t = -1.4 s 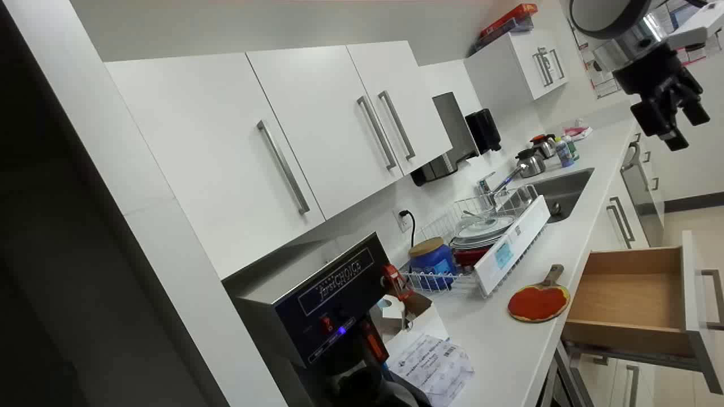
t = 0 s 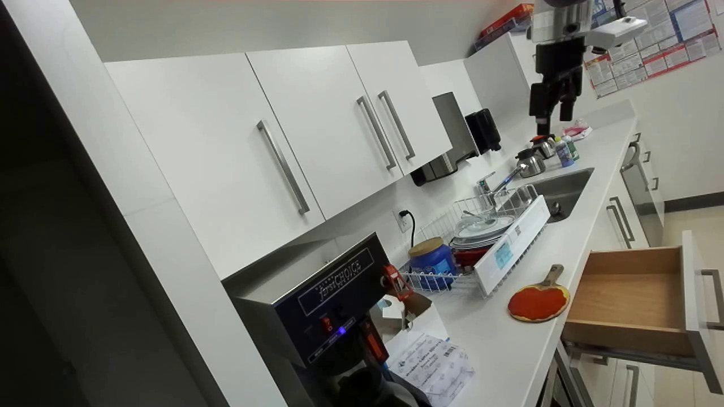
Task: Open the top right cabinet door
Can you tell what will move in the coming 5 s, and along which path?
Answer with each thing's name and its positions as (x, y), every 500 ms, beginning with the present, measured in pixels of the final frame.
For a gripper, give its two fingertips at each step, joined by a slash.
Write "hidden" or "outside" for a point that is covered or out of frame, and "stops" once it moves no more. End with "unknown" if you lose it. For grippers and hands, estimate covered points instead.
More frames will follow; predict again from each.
gripper: (564, 120)/(545, 134) (552, 117)/(533, 130) (503, 111)/(481, 122) (444, 103)/(422, 112) (427, 103)/(406, 112) (425, 104)/(405, 113) (420, 104)/(399, 113) (421, 102)/(400, 111) (424, 108)/(405, 118) (422, 113)/(402, 121) (423, 130)/(405, 139)

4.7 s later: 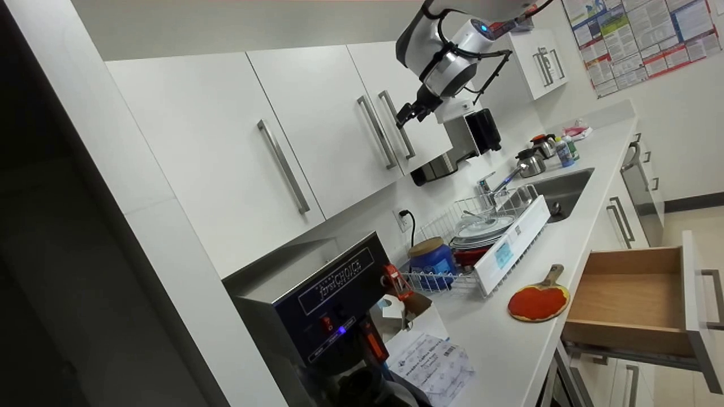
white cabinet door with metal handle: (404, 102) (404, 102) (404, 102) (404, 102) (405, 101) (408, 99) (415, 96) (424, 91) (432, 87) (436, 85) (443, 81)
gripper: (419, 119)/(400, 126) (421, 131)/(403, 140) (422, 130)/(406, 139) (411, 140)/(404, 143) (408, 142)/(405, 144) (414, 140)/(411, 141) (426, 135)/(423, 135) (448, 124)/(446, 125) (461, 118)/(460, 118) (469, 115)/(466, 115) (492, 88)/(480, 88)

